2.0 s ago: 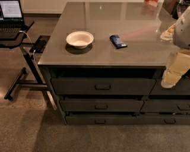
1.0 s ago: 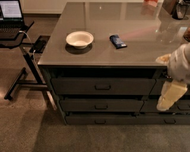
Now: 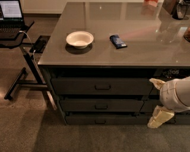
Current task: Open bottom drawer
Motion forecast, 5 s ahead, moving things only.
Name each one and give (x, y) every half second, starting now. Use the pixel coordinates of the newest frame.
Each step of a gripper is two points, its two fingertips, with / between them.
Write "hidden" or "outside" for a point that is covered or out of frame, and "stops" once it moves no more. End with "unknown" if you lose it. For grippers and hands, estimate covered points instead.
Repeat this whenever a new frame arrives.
robot gripper: (150, 80)/(150, 126) (144, 84)/(142, 129) (136, 91)/(133, 131) (133, 93)/(129, 130) (130, 96)/(125, 130) (126, 98)/(123, 130) (124, 103)/(121, 133) (124, 108)/(120, 137) (122, 110)/(119, 137) (121, 112)/(117, 137) (120, 115)/(116, 139)

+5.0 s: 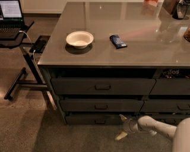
robot gripper: (120, 115)/(116, 139) (119, 114)/(115, 138) (118, 114)/(114, 137) (119, 112)/(114, 134) (120, 111)/(115, 132) (120, 111)/(115, 132) (119, 112)/(115, 129) (117, 113)/(114, 124) (116, 115)/(114, 123) (116, 117)/(115, 125) (117, 118)/(115, 126)

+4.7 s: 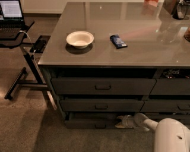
dark grey drawer with black handle: (100, 121) (100, 122) (100, 122) (100, 122) (100, 122) (100, 122) (100, 123) (100, 124) (100, 125) (100, 126) (100, 126)
robot gripper: (117, 118)/(115, 126) (117, 118)/(116, 126) (117, 119)/(116, 127) (118, 119)/(116, 127) (120, 117)/(117, 130) (123, 117)/(119, 132) (126, 120)/(122, 131) (127, 123)/(125, 131) (126, 125)/(125, 132) (126, 128)/(125, 134) (126, 129)/(125, 135)

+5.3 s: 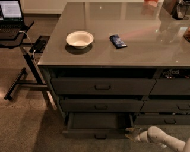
dark grey drawer with black handle: (100, 126) (100, 126) (100, 126) (100, 126) (100, 126) (100, 126) (100, 127) (100, 130) stops
robot gripper: (126, 129)/(125, 135) (126, 129)/(125, 137) (128, 126)/(125, 144) (128, 122)/(124, 148) (122, 121)/(119, 146) (120, 125)/(118, 141) (121, 128)/(119, 137) (123, 136)/(123, 143) (124, 139)/(124, 145) stops

